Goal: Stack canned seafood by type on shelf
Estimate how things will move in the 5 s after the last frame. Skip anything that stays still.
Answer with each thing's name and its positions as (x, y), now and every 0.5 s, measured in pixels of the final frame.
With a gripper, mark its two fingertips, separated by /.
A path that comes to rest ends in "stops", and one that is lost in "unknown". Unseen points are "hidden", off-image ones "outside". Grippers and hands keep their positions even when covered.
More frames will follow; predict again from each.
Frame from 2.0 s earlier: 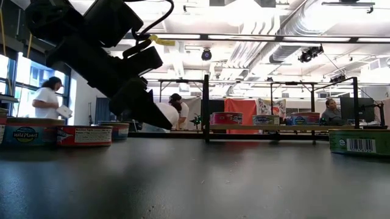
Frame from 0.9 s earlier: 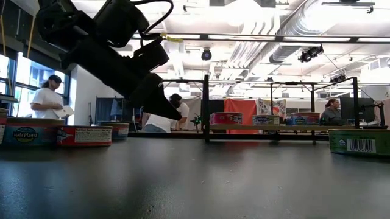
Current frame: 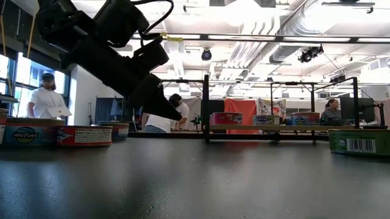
green seafood can: hidden hidden (379, 114) (331, 70) (289, 87) (274, 112) (272, 120) stops
left gripper: (180, 120)/(182, 117) (180, 120)/(182, 117) (180, 120)/(182, 117) (180, 120)/(182, 117) (180, 120)/(182, 117) (180, 120)/(182, 117) (180, 120)/(182, 117) (180, 120)/(181, 117) (178, 117)/(180, 114) (162, 104)/(167, 102) (122, 110)/(131, 111)
right gripper: outside outside outside (334, 57)/(340, 52) (294, 84)/(299, 80) (278, 109)/(281, 106) (275, 116)/(277, 113) (271, 111)/(268, 106) (251, 94)/(248, 89) (257, 83)/(255, 76) (258, 81)/(256, 75)

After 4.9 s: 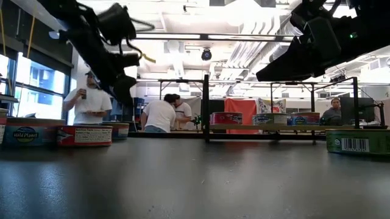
blue and pink salmon can: (113, 131) (114, 131) (118, 127) (149, 124) (183, 125) (188, 125) (191, 125) (198, 125) (203, 124) (207, 123) (210, 123)
left gripper: (124, 107)/(133, 108) (118, 123)/(125, 121) (115, 136)/(121, 130) (126, 133)/(129, 129) (159, 116)/(162, 114) (179, 120)/(179, 117) (189, 128)/(190, 124) (190, 129)/(194, 125) (187, 134)/(190, 130) (192, 130)/(194, 126) (199, 123)/(201, 120)
right gripper: (258, 81)/(256, 75) (258, 81)/(256, 75) (258, 81)/(256, 75) (258, 81)/(256, 75) (259, 82)/(257, 76) (259, 82)/(257, 77) (259, 82)/(257, 77) (259, 82)/(257, 77) (260, 81)/(258, 76) (252, 93)/(244, 83) (242, 110)/(226, 93)

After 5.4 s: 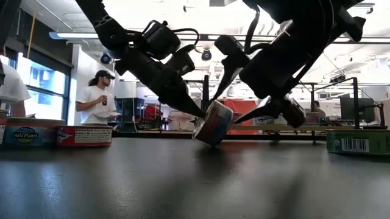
blue and pink salmon can: (213, 123) (210, 123) (205, 123) (207, 122) (224, 112) (242, 97) (252, 91) (255, 95) (254, 104) (252, 114) (281, 102)
left gripper: (204, 117)/(207, 115) (203, 116)/(206, 114) (200, 115)/(204, 111) (193, 106)/(196, 103) (187, 86)/(190, 83) (202, 78)/(204, 73) (231, 87)/(230, 82) (243, 96)/(240, 89) (242, 104)/(240, 96) (241, 111)/(239, 102) (238, 110)/(238, 103)
right gripper: (234, 123)/(211, 101) (229, 125)/(208, 102) (223, 127)/(209, 102) (222, 128)/(217, 104) (237, 116)/(240, 98) (260, 95)/(262, 86) (268, 88)/(271, 81) (270, 88)/(272, 81) (270, 92)/(269, 85) (269, 97)/(266, 89) (290, 93)/(288, 81)

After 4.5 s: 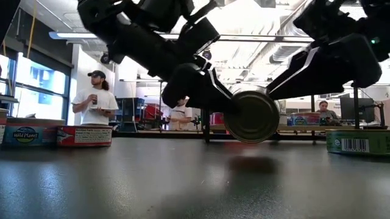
blue and pink salmon can: (252, 114) (281, 102) (311, 91) (317, 92) (312, 102) (315, 110) (317, 115) stops
left gripper: (241, 111)/(239, 102) (238, 110)/(238, 103) (236, 109)/(237, 104) (235, 112)/(237, 108) (235, 114)/(238, 111) (235, 114)/(238, 111) (235, 114)/(238, 111) (235, 114)/(238, 111) (223, 110)/(226, 106) (192, 98)/(196, 95) (121, 97)/(130, 92)
right gripper: (269, 97)/(266, 89) (290, 93)/(288, 81) (310, 88)/(310, 72) (315, 94)/(314, 79) (312, 106)/(309, 93) (312, 116)/(310, 103) (318, 121)/(315, 111) (319, 116)/(316, 111) (291, 99)/(288, 96) (263, 77)/(261, 66) (258, 97)/(255, 90)

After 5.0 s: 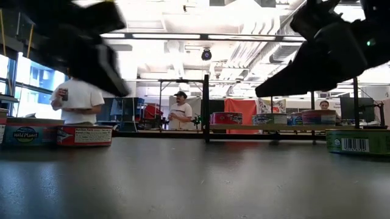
red tuna can: (85, 136) (85, 136) (105, 137) (131, 138) (176, 139) (190, 138) (201, 129) (212, 121) (228, 109) (237, 79) (226, 99)
left gripper: (121, 97)/(130, 92) (102, 136)/(112, 130) (103, 131)/(109, 127) (113, 122)/(119, 119) (158, 109)/(166, 104) (177, 134)/(185, 128) (199, 118)/(203, 115) (203, 108)/(207, 106) (183, 116)/(188, 116) (166, 133)/(170, 129) (172, 126)/(176, 123)
right gripper: (258, 97)/(255, 90) (248, 99)/(244, 92) (247, 100)/(242, 92) (246, 100)/(241, 92) (245, 101)/(241, 95) (241, 100)/(237, 92) (232, 110)/(223, 91) (223, 129)/(216, 102) (231, 113)/(234, 93) (238, 82)/(241, 70) (227, 103)/(228, 92)

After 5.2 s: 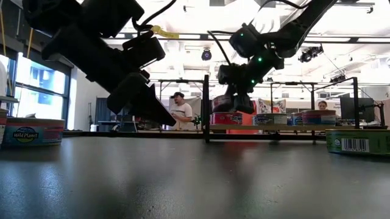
left gripper: (172, 126)/(176, 122) (172, 126)/(176, 122) (172, 126)/(176, 122) (172, 126)/(175, 122) (171, 126)/(175, 122) (129, 106)/(134, 102) (81, 86)/(87, 82) outside outside outside outside
right gripper: (224, 109)/(225, 97) (218, 111)/(224, 95) (233, 105)/(236, 93) (249, 100)/(249, 91) (264, 94)/(261, 89) (249, 84)/(246, 77) (240, 72)/(238, 64) (284, 32)/(279, 22) (291, 25)/(288, 13) (289, 33)/(285, 23) (289, 33)/(285, 23)

